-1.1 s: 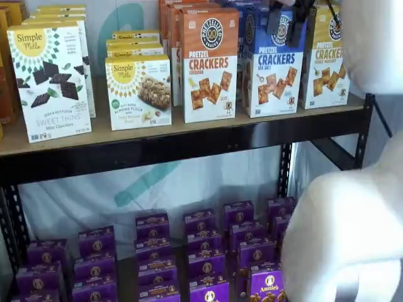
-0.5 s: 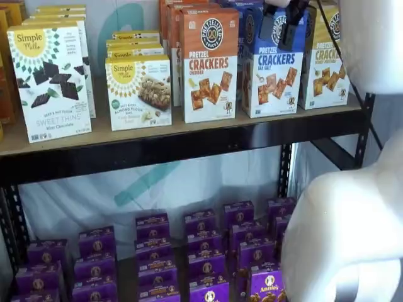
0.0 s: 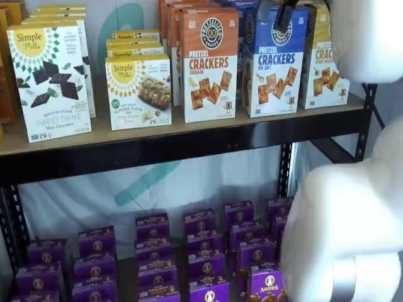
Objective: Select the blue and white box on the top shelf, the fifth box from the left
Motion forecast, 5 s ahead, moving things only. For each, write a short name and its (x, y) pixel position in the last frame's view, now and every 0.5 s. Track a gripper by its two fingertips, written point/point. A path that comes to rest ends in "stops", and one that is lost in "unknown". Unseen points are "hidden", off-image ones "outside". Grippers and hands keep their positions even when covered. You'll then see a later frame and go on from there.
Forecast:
robot gripper: (261, 21)/(280, 31) (254, 15)/(269, 25) (250, 10)/(261, 21) (248, 6)/(257, 19) (251, 6)/(260, 20) (255, 9)/(265, 26) (257, 13)/(267, 30) (258, 16)/(268, 35) (257, 17)/(268, 35) (257, 17)/(267, 36) (258, 21)/(266, 36)

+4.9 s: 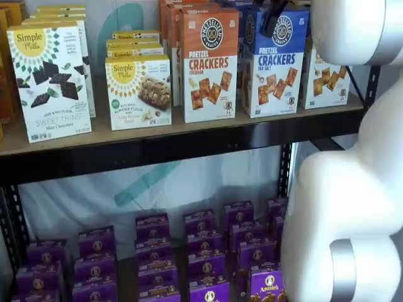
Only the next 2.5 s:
blue and white pretzel crackers box: (274, 62) (275, 62) (277, 62) (283, 64) (291, 72) (297, 80)
robot gripper: (257, 19)/(266, 36) (262, 26)/(267, 36) (264, 26)/(269, 36) (270, 28)/(275, 37) (278, 35)/(283, 44) (284, 42)/(290, 52)

